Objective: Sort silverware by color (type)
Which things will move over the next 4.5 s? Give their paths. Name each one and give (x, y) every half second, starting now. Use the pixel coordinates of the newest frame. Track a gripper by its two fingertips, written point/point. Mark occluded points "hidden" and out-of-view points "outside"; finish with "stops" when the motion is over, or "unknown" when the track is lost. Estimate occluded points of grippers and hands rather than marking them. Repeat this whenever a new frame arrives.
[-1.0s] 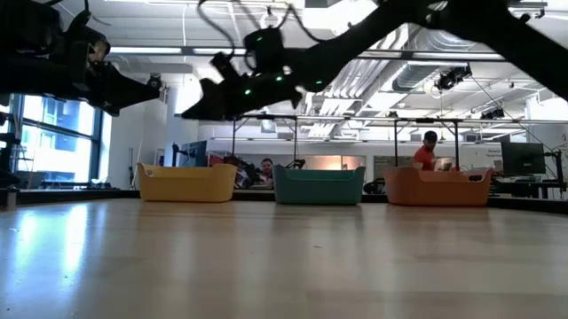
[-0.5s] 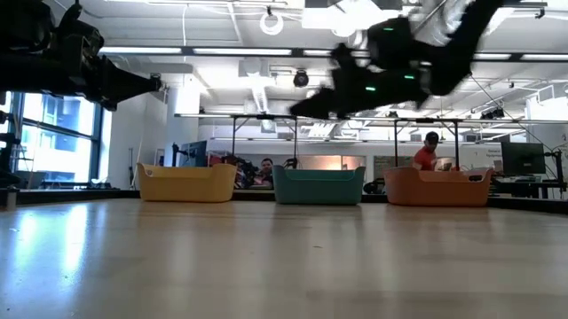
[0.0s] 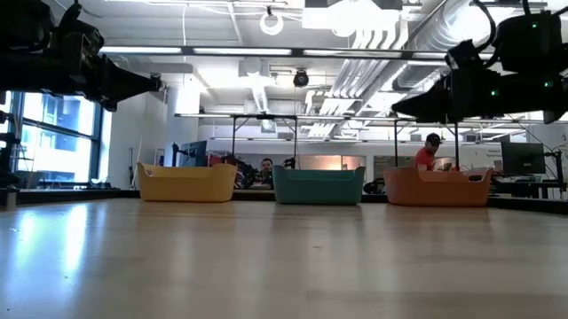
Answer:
robot's left gripper: (156, 85)/(156, 85) (156, 86)/(156, 86) (156, 86)/(156, 86) (157, 94)/(157, 94) (159, 109)/(159, 109) stops
robot's right gripper: (389, 107)/(389, 107) (403, 121)/(403, 121) (406, 109)/(406, 109) (422, 105)/(422, 105) (431, 100)/(431, 100) (430, 105)/(430, 105) stops

